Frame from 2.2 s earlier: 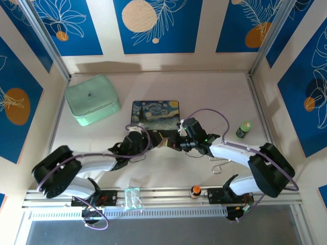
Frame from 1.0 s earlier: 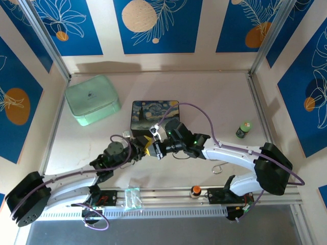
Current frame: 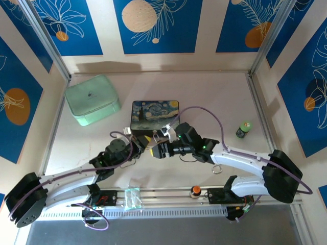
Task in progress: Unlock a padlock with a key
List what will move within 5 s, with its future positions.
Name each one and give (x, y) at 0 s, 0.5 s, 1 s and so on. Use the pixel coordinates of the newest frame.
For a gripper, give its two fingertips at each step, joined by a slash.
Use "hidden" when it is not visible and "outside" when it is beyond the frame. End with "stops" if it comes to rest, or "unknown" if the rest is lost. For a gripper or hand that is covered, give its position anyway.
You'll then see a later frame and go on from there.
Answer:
left gripper: (151, 139)/(146, 149) (152, 127)/(151, 137) (153, 122)/(152, 131) (153, 122)/(152, 131) (153, 123)/(152, 132) (154, 126)/(154, 134) (157, 131)/(156, 138) (157, 130)/(155, 137) (156, 130)/(155, 136) stops
right gripper: (150, 150)/(151, 154) (149, 141)/(150, 144) (149, 135)/(150, 138) (149, 133)/(150, 136) (152, 136)/(153, 138) (157, 139)/(157, 141) stops

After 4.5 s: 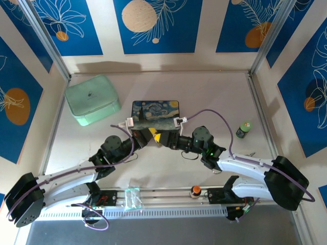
small metal key: hidden hidden hidden (163, 137) (170, 140) (177, 144) (176, 146) (175, 145) (171, 144) stops
left gripper: (155, 129)/(154, 136) (153, 129)/(153, 135) (152, 129)/(151, 135) (152, 130)/(151, 136) (157, 135)/(154, 141) (163, 140)/(158, 145) (164, 140)/(160, 145) (167, 140)/(163, 145) stops
right gripper: (155, 136)/(155, 139) (157, 137)/(158, 139) (160, 137)/(160, 140) (163, 138)/(163, 140) (170, 141)/(170, 143) (177, 143)/(177, 145) (176, 145)/(176, 147) (175, 146)/(175, 148) (171, 145)/(171, 147) stops

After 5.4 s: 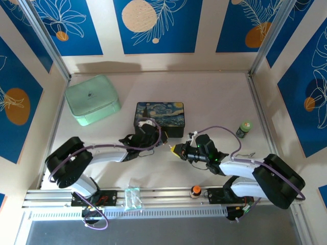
small brass padlock: (163, 140) (164, 138) (165, 137) (165, 136) (165, 136) (165, 135) (164, 134) (163, 133) (163, 132) stops
small metal key: (171, 147) (170, 145) (169, 143) (169, 142) (170, 142) (169, 141) (168, 140) (167, 139) (167, 137) (167, 136) (169, 135)
left gripper: (168, 137)/(163, 142) (168, 136)/(163, 141) (169, 134)/(163, 140) (169, 133)/(164, 139) (170, 133)/(164, 139) (169, 132)/(164, 138) (168, 131)/(163, 137) (167, 130)/(162, 136) (166, 129)/(162, 135) (167, 128)/(162, 134) (168, 127)/(163, 133)
right gripper: (172, 148)/(171, 150) (171, 146)/(170, 148) (170, 143)/(169, 145) (170, 143)/(169, 145) (170, 143)/(169, 145) (170, 142)/(169, 144) (169, 141)/(168, 143) (169, 139)/(167, 142) (168, 138)/(167, 141) (168, 137)/(167, 140) (170, 136)/(169, 139)

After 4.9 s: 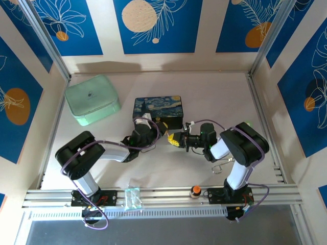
Starry Night tin box: (158, 113) (160, 112) (161, 114) (161, 117) (161, 117) (162, 118) (164, 119) (166, 120) (168, 121) stops
small brass padlock: (164, 130) (166, 130) (165, 132) (165, 136) (165, 136) (167, 138) (169, 142) stops
small metal key: (168, 135) (171, 134) (170, 137) (169, 139) (169, 139) (171, 142) (173, 145) (174, 147) stops
left gripper: (168, 127)/(163, 133) (170, 126)/(165, 132) (169, 129)/(164, 135) (169, 134)/(163, 139) (169, 133)/(164, 139) (171, 136)/(166, 141) (172, 139)/(168, 145) stops
right gripper: (169, 136)/(168, 139) (172, 135)/(171, 138) (172, 136)/(171, 139) (171, 138)/(169, 141) (170, 137)/(169, 141) (173, 139)/(172, 142) (176, 140)/(174, 144) (179, 142)/(177, 146) (182, 145)/(180, 149) (179, 148)/(177, 151) (177, 148)/(175, 152)

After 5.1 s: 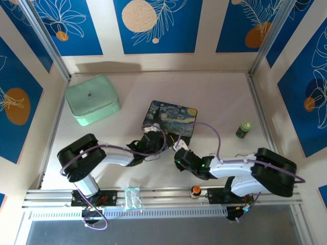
Starry Night tin box: (170, 122) (169, 122) (170, 122) (170, 122) (171, 122) (170, 122) (168, 122) (167, 121) (165, 121) (162, 120) (162, 120)
small brass padlock: (170, 143) (169, 142) (169, 142) (169, 141) (169, 141) (170, 141) (167, 141) (165, 141) (163, 141) stops
left gripper: (174, 141)/(169, 146) (172, 140)/(167, 145) (172, 140)/(167, 144) (173, 139)/(167, 144) (173, 139)/(168, 144) (173, 139)/(168, 144) (170, 139)/(165, 144) (168, 139)/(163, 144) (166, 139)/(161, 144) stops
right gripper: (177, 148)/(174, 152) (175, 145)/(171, 149) (175, 145)/(171, 149) (176, 144)/(172, 148) (177, 144)/(173, 148) (178, 144)/(173, 149) (176, 143)/(169, 149) (176, 142)/(166, 149) (175, 141)/(165, 148) (172, 141)/(163, 147) (171, 140)/(165, 145)

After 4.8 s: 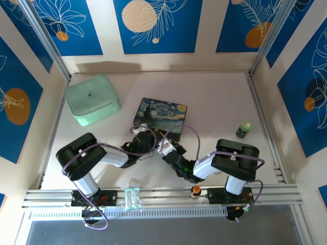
Starry Night tin box: (160, 119) (165, 121) (164, 119) (162, 115) (161, 115) (159, 114) (156, 113) (155, 112) (155, 113) (158, 114) (159, 114)
small brass padlock: (160, 139) (164, 142) (163, 138) (160, 133) (159, 132) (157, 130) (156, 129) (155, 129) (156, 130) (157, 136) (157, 136)
small metal key: hidden (168, 147) (167, 143) (164, 139) hidden hidden hidden hidden (161, 135) (160, 141) (160, 141)
left gripper: (164, 137)/(159, 142) (167, 139)/(162, 144) (166, 135)/(161, 141) (164, 130)/(158, 136) (163, 129)/(158, 135) (161, 127)/(156, 133) (161, 126)/(155, 132) (160, 126)/(154, 131) (160, 127)/(155, 133) (160, 133)/(155, 138) (160, 134)/(155, 139)
right gripper: (170, 140)/(161, 146) (172, 140)/(169, 144) (179, 134)/(165, 154) (171, 133)/(161, 149) (166, 129)/(158, 142) (166, 130)/(158, 141) (165, 129)/(158, 139) (163, 128)/(158, 136) (163, 131)/(160, 136) (162, 138)/(159, 141) (161, 138)/(158, 142)

